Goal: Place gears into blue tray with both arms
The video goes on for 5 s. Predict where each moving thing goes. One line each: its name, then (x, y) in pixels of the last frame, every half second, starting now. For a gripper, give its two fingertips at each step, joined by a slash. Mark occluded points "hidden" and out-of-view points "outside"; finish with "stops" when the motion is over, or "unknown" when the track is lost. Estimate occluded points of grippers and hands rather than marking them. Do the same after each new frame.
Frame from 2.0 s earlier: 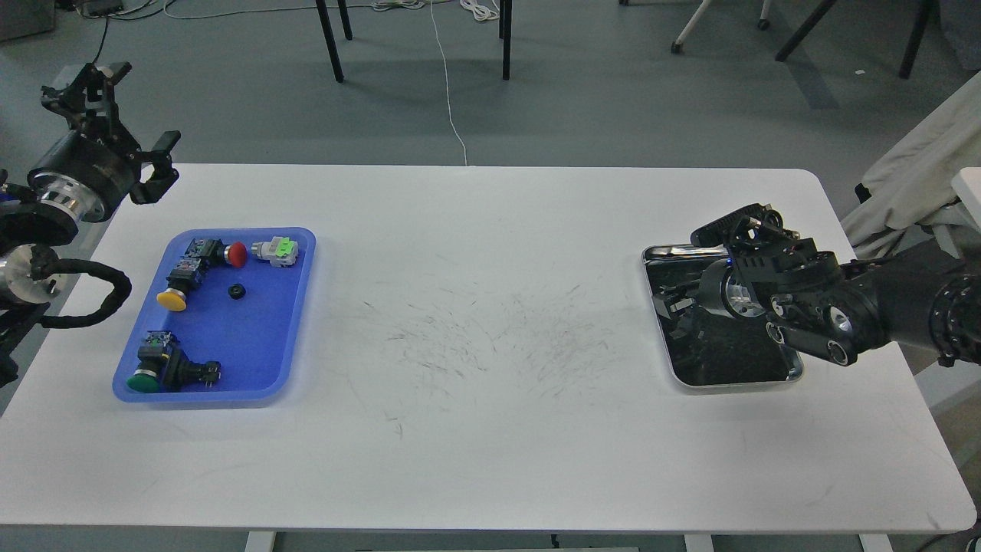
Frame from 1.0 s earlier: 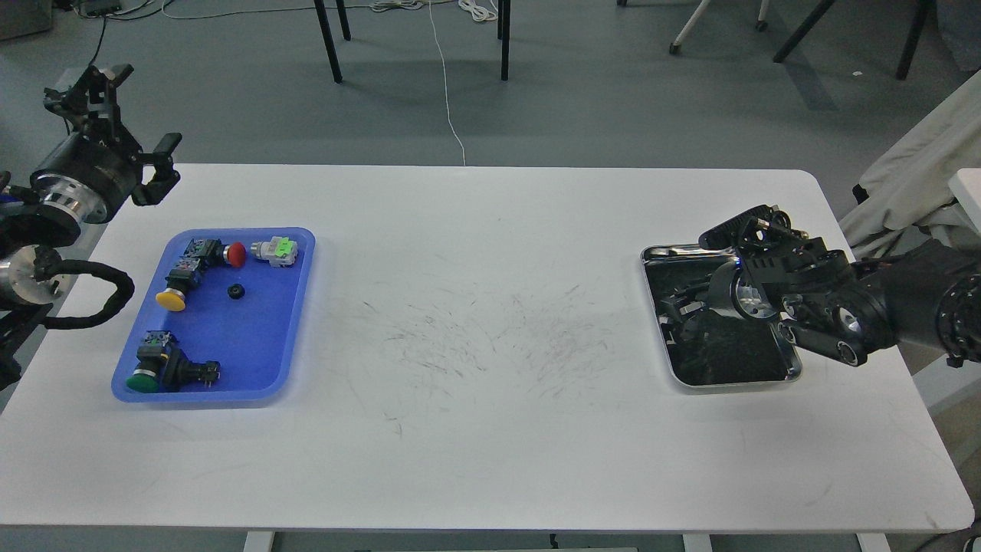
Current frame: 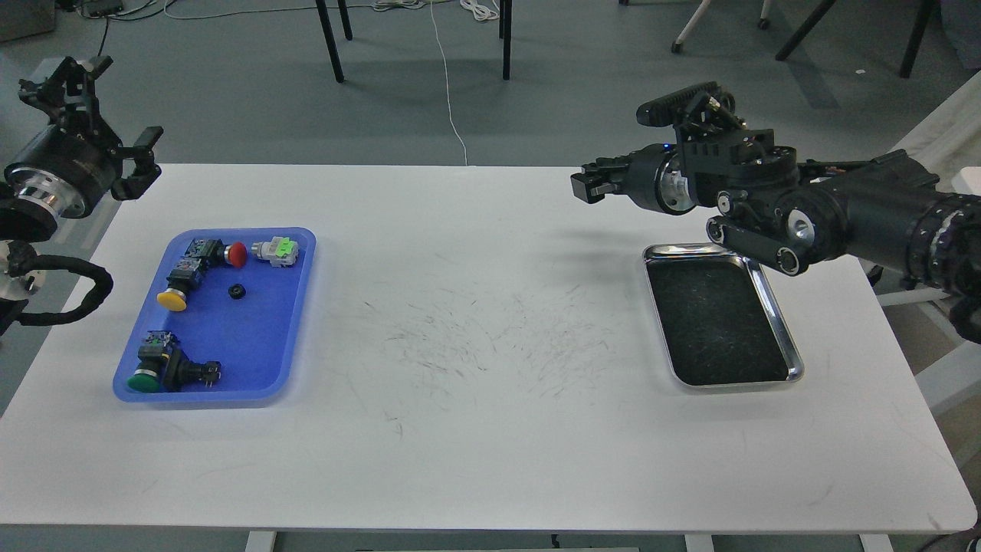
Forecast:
small black gear: (578, 181) (479, 194) (424, 266) (434, 309) (462, 327) (471, 325) (468, 321) (449, 342) (451, 342) (454, 329) (457, 328)
robot's left gripper: (108, 63)/(158, 126) (90, 60)/(141, 124) (65, 54)/(118, 119) (48, 52)/(103, 118) (42, 52)/(97, 118) (43, 52)/(98, 118) (44, 53)/(99, 119) (30, 49)/(86, 116) (22, 45)/(80, 114) (18, 46)/(76, 115) (25, 56)/(78, 123)
robot's right gripper: (599, 174)/(600, 173) (489, 175)/(489, 175) (419, 273)/(419, 273) (431, 317)/(431, 317) (463, 334)/(463, 333) (472, 329)/(473, 328) (466, 320)/(466, 319) (447, 350)/(447, 350) (445, 359)/(454, 338) (440, 346)/(461, 310) (429, 169)/(472, 157)

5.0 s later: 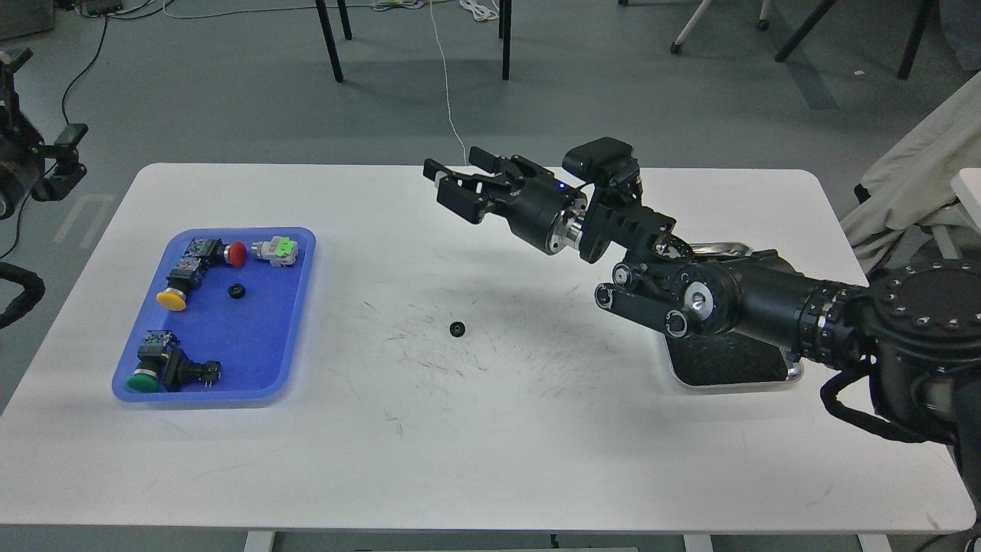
robot's left gripper: (25, 55)/(78, 122) (36, 71)/(92, 137) (16, 98)/(75, 159) (145, 131)/(141, 188) (87, 79)/(112, 147) (27, 92)/(76, 161) (169, 145)/(155, 197) (211, 164)/(169, 185) (324, 204)/(282, 206) (414, 330)/(384, 294) (475, 363)/(456, 321)
robot's right gripper: (429, 178)/(471, 164) (481, 74)/(522, 82) (546, 27)/(582, 48) (561, 21)/(596, 44) (564, 31)/(599, 54) (566, 38)/(601, 61) (569, 39)/(603, 61) (569, 25)/(603, 51) outside/(666, 9) outside outside

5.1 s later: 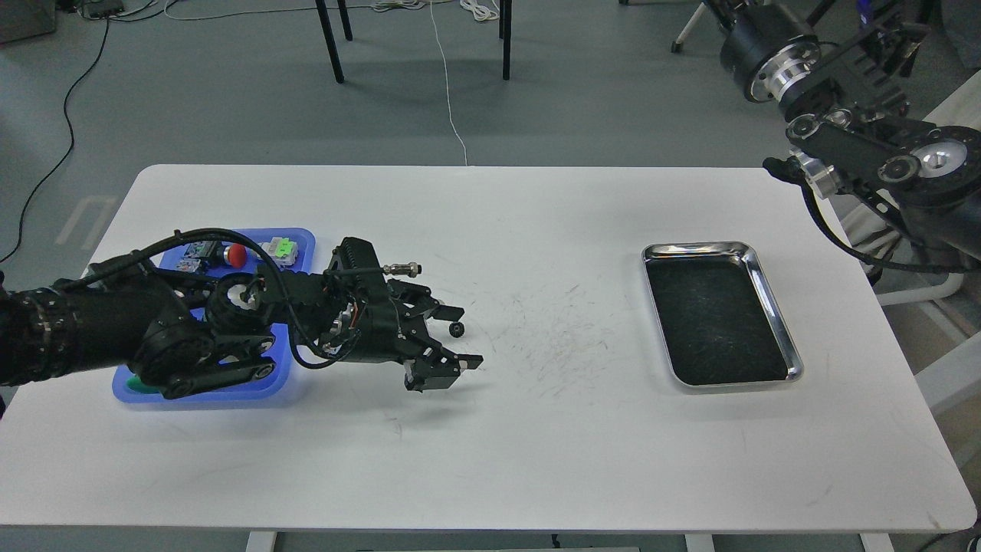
small black gear: (457, 328) (457, 328) (457, 328) (457, 328) (457, 328) (458, 326) (449, 307) (367, 259) (260, 260) (232, 281) (217, 303)
robot's left gripper: (480, 361)/(463, 319) (480, 338)/(465, 304) (473, 334)/(460, 307) (466, 344)/(452, 318) (470, 340)/(459, 319) (467, 333)/(460, 320) (465, 313)/(460, 305) (367, 246)/(363, 243) (257, 259)/(253, 256) (213, 283)/(208, 280) (221, 299)/(216, 296)
robot's right gripper: outside outside outside outside outside/(724, 4) outside/(725, 18) outside/(726, 27) outside/(733, 43) (783, 52)/(776, 109) (786, 85)/(778, 139) (782, 92)/(775, 146)

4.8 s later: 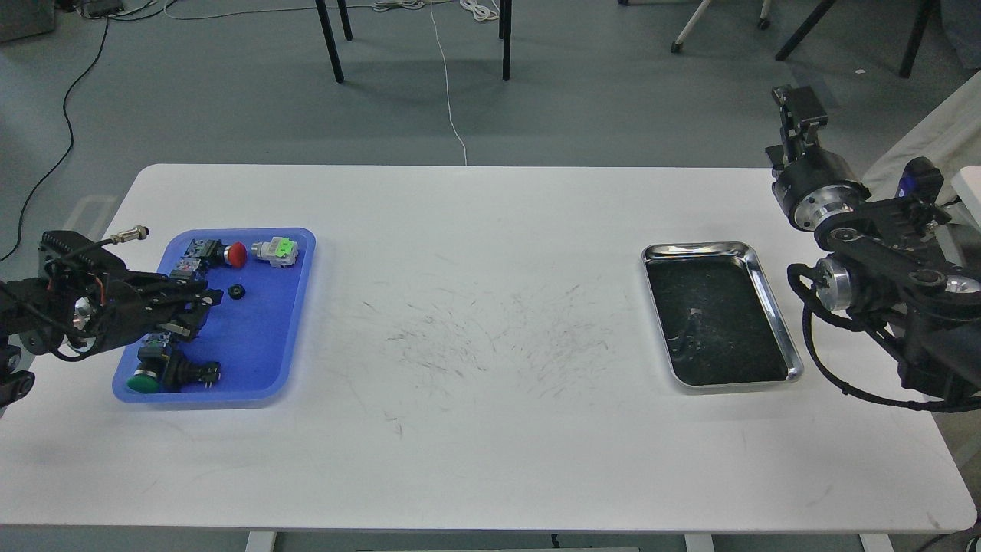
small black gear: (215, 294) (219, 317) (224, 322) (225, 319) (232, 323) stops
robot's left gripper: (217, 292)/(212, 289) (224, 314)/(219, 311) (229, 321)/(222, 317) (233, 321)/(219, 313) (234, 316)/(213, 305) (171, 194)/(143, 199) (53, 92)/(39, 143) (72, 66)/(82, 128) outside/(42, 76) (30, 59)/(84, 121) (83, 99)/(132, 158)
robot's right gripper: (783, 91)/(775, 145) (782, 93)/(775, 147) (782, 97)/(776, 151) (781, 98)/(774, 152) (782, 101)/(775, 155) (782, 106)/(776, 159) (806, 84)/(792, 141) (800, 97)/(778, 157) (787, 92)/(764, 153) (788, 91)/(755, 153) (749, 84)/(711, 146)

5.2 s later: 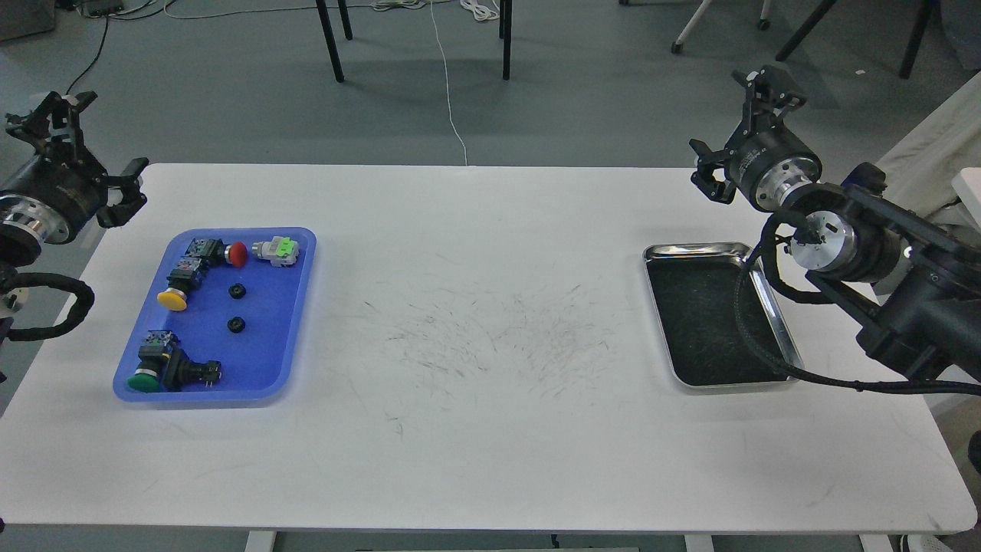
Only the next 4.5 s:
robot's left gripper: (90, 98)/(141, 157) (125, 76)/(178, 136) (66, 89)/(143, 139) (124, 143)/(190, 188) (212, 167)/(224, 228) (229, 183)/(209, 233) (190, 113)/(205, 179) (181, 88)/(233, 149) (191, 116)/(236, 176) (200, 93)/(247, 155)
robot's right gripper: (741, 76)/(701, 138) (733, 74)/(692, 136) (735, 78)/(694, 139) (734, 84)/(694, 145) (733, 88)/(693, 149) (731, 92)/(691, 153) (729, 96)/(688, 156) (736, 100)/(694, 159) (739, 108)/(698, 166) (740, 113)/(700, 171)

